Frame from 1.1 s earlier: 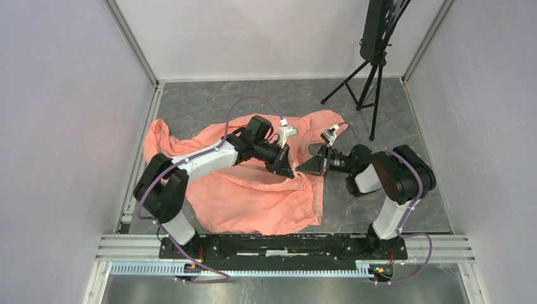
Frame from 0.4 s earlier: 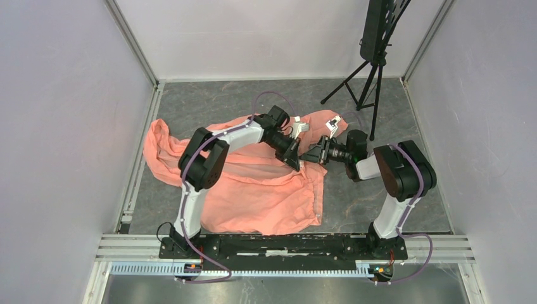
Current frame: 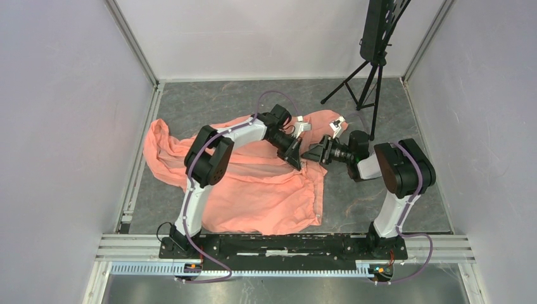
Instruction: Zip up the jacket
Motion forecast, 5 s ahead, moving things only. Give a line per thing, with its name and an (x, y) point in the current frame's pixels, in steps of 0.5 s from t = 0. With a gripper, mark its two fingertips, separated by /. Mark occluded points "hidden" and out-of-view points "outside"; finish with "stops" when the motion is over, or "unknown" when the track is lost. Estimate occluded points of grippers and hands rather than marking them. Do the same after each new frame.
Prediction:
robot's right gripper: (301, 156)/(304, 157) (308, 166)/(312, 165) (308, 167)/(309, 167) (309, 167)/(311, 167) (308, 166)/(310, 166) (304, 165)/(306, 165) (304, 165)/(304, 165) (304, 165)/(304, 165) (304, 165)/(304, 165) (304, 165)/(304, 165) (307, 168)/(307, 168)

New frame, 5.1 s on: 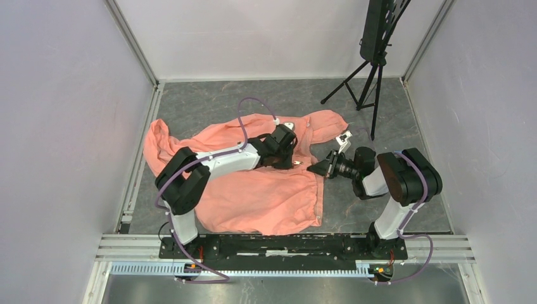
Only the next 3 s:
salmon pink jacket: (248, 173) (251, 173) (255, 173) (260, 174) stops
robot's left gripper: (290, 165)/(290, 165) (262, 171)/(262, 171) (206, 162)/(206, 162) (177, 168)/(177, 168) (170, 172)/(174, 169) (184, 148)/(202, 137) (175, 135)/(197, 160)
robot's right gripper: (308, 168)/(308, 168) (313, 166)/(313, 166) (318, 166)/(318, 166) (319, 166)/(319, 166) (317, 167)/(318, 167) (324, 164)/(344, 160) (413, 122)/(452, 121)

